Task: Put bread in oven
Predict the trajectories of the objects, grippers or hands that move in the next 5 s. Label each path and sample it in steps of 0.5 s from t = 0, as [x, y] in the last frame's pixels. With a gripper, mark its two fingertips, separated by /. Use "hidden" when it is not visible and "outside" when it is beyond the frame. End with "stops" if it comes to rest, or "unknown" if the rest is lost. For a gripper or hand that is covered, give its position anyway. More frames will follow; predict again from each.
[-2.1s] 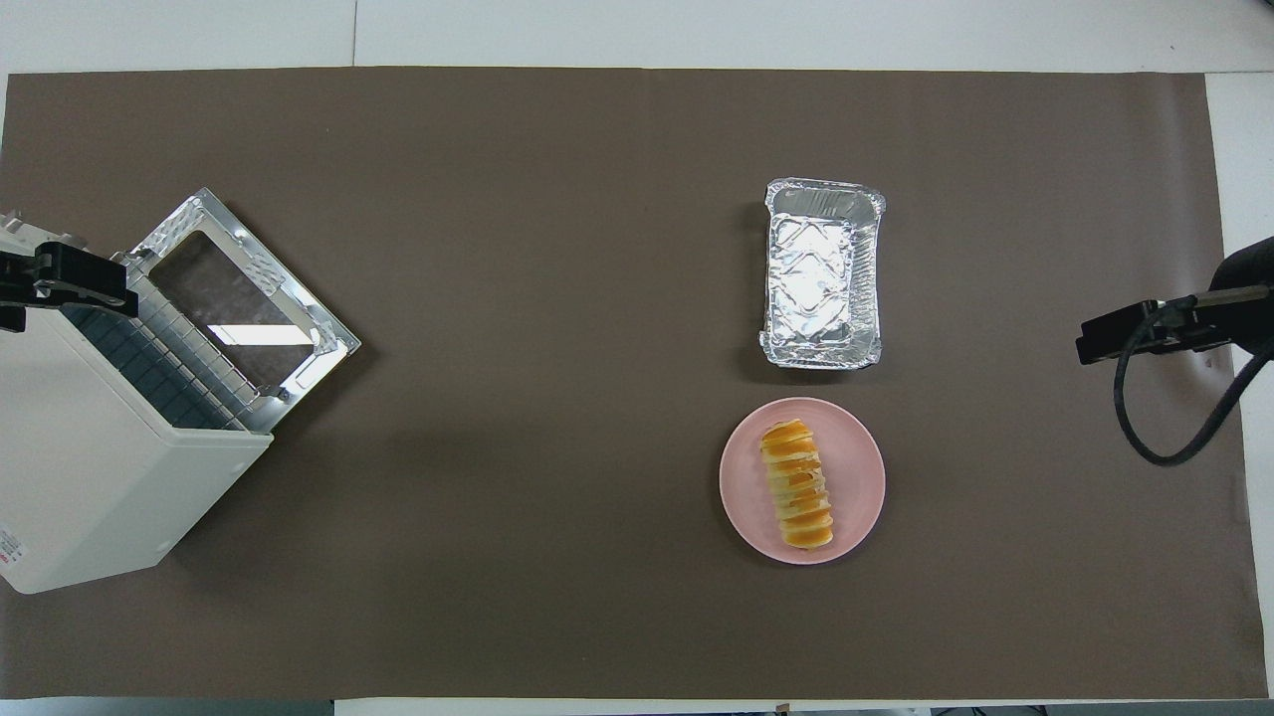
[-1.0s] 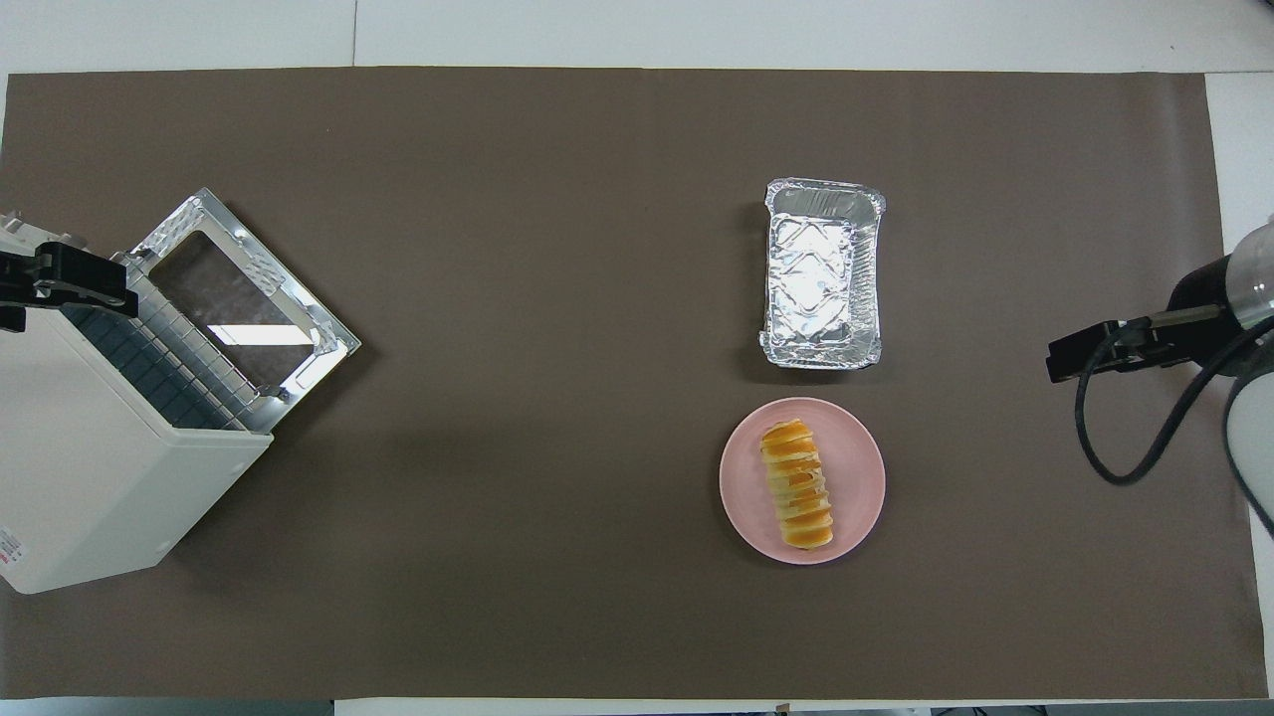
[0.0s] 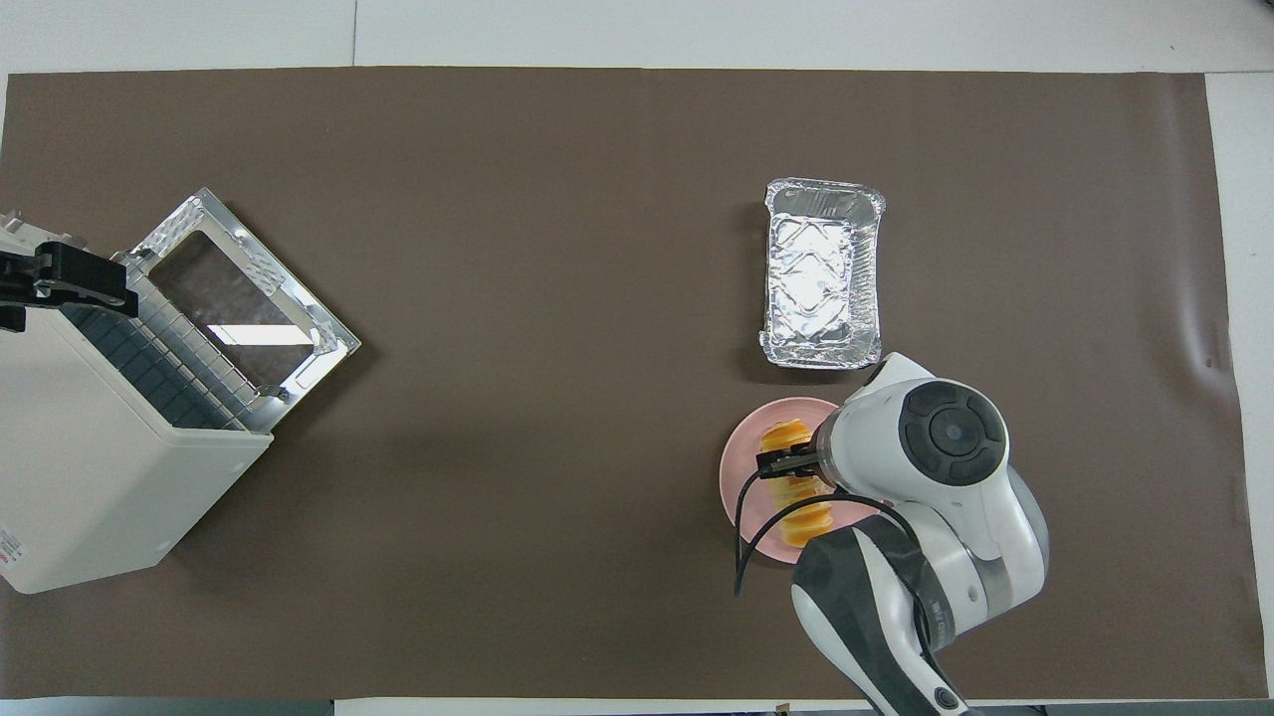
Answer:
golden ridged bread loaf: [798, 483] [795, 483] [788, 483] [786, 466] [813, 355] [830, 276] [824, 252] [808, 255] stops
robot's right gripper: [850, 451]/[777, 463] [827, 469]/[758, 483] [800, 477]/[760, 486] [781, 468]/[770, 471] [821, 338]/[808, 339] [828, 257]/[816, 257] [822, 244]/[811, 243] [815, 258]/[802, 257] [852, 250]/[789, 249] [913, 234]/[841, 231] [911, 255]/[843, 255]

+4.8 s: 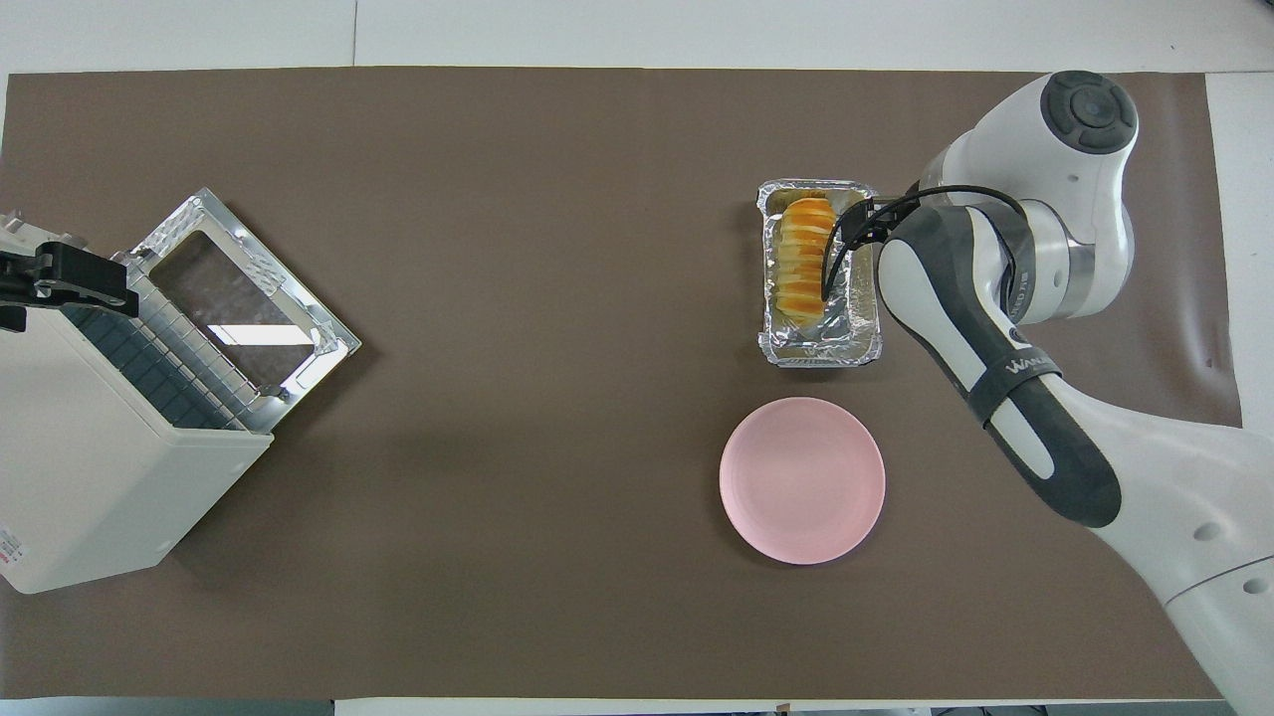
golden ridged bread loaf: [802, 261] [802, 261] [804, 259] [795, 251] [690, 259] [529, 300] [520, 327] stops
aluminium foil tray: [818, 274] [818, 274] [819, 273] [805, 265] [694, 274] [527, 316] [519, 343] [528, 350] stops
robot's left gripper: [123, 303]/[16, 317] [123, 303]/[16, 317] [123, 303]/[16, 317] [123, 303]/[16, 317] [123, 303]/[16, 317] [123, 303]/[16, 317] [123, 303]/[16, 317] [123, 303]/[16, 317] [137, 299]/[31, 311] [407, 248]/[312, 261] [576, 286]/[496, 293]
robot's right gripper: [921, 243]/[851, 243] [897, 261]/[846, 261] [859, 256]/[858, 256] [860, 236]/[859, 236] [712, 252]/[710, 252] [585, 298]/[583, 298] [579, 327]/[578, 327] [599, 319]/[558, 315] [802, 214]/[723, 190] [1063, 232]/[977, 239] [1161, 296]/[1063, 308]

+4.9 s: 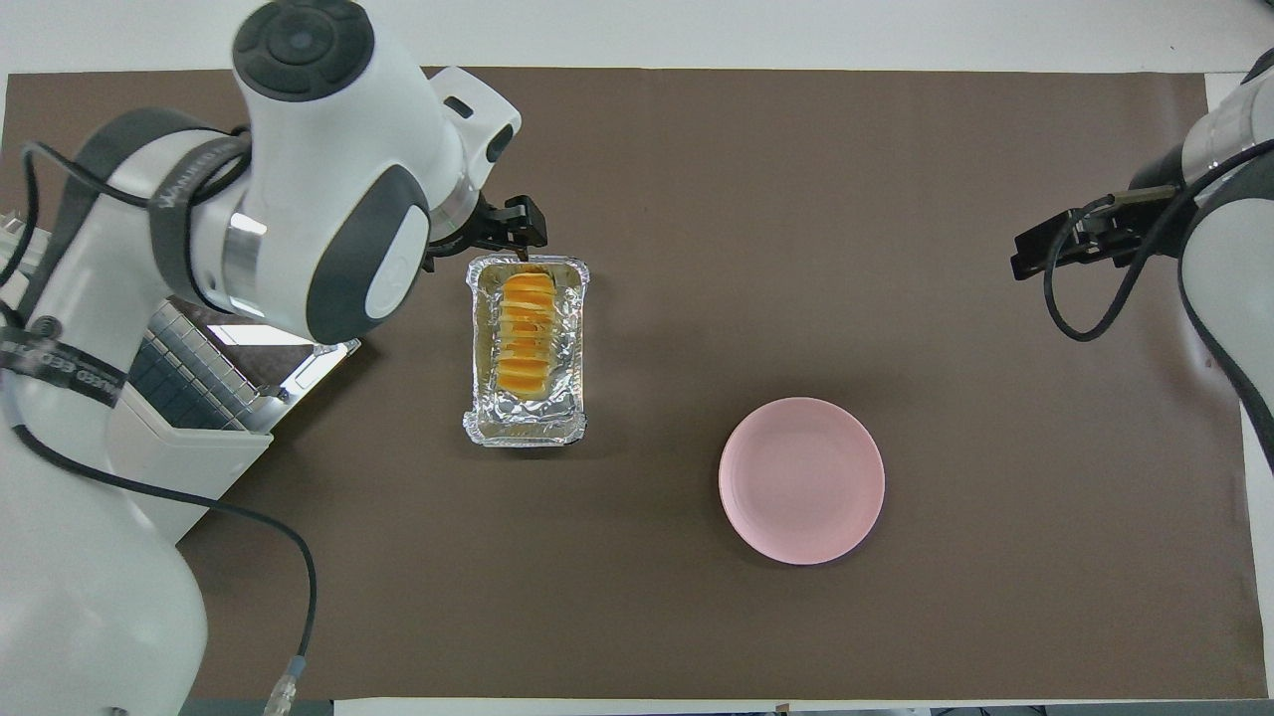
golden ridged bread loaf: [526, 334] [526, 334] [526, 334] [526, 334] [517, 334] [468, 308] [259, 249] [163, 277] [143, 330] [137, 348] [129, 352]
aluminium foil tray: [528, 350] [528, 350] [528, 350] [528, 350] [521, 352] [471, 324] [263, 266] [170, 288] [146, 328] [139, 339] [128, 340]
robot's left gripper: [569, 277]/[488, 284] [599, 340]/[540, 345] [590, 348]/[549, 352] [586, 365]/[563, 367] [574, 368]/[572, 368] [499, 296]/[498, 297] [329, 242]/[328, 243] [214, 260]/[213, 261] [211, 315]/[209, 315] [208, 338]/[206, 339] [184, 332]/[182, 333]
robot's right gripper: [1152, 287]/[1054, 299] [1173, 336]/[1075, 347] [1190, 335]/[1091, 344] [1205, 326]/[1099, 340] [1201, 323]/[1096, 337] [1202, 322]/[1096, 336] [1189, 323]/[1087, 336] stops

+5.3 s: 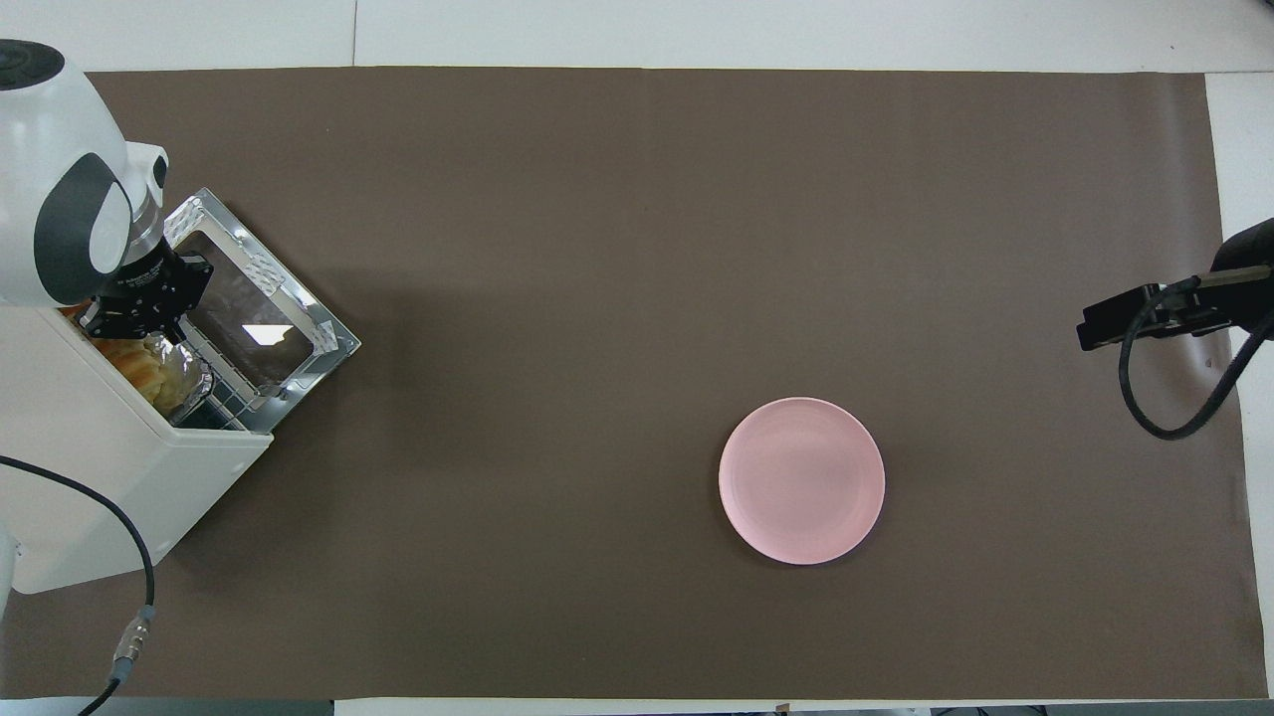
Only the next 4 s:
robot's left gripper: [170, 335]/[169, 336] [175, 336]/[165, 342] [207, 299]/[136, 339] [186, 261]/[97, 296] [128, 290]/[18, 311] [100, 343]/outside [79, 369]/outside [87, 363]/outside [102, 360]/outside

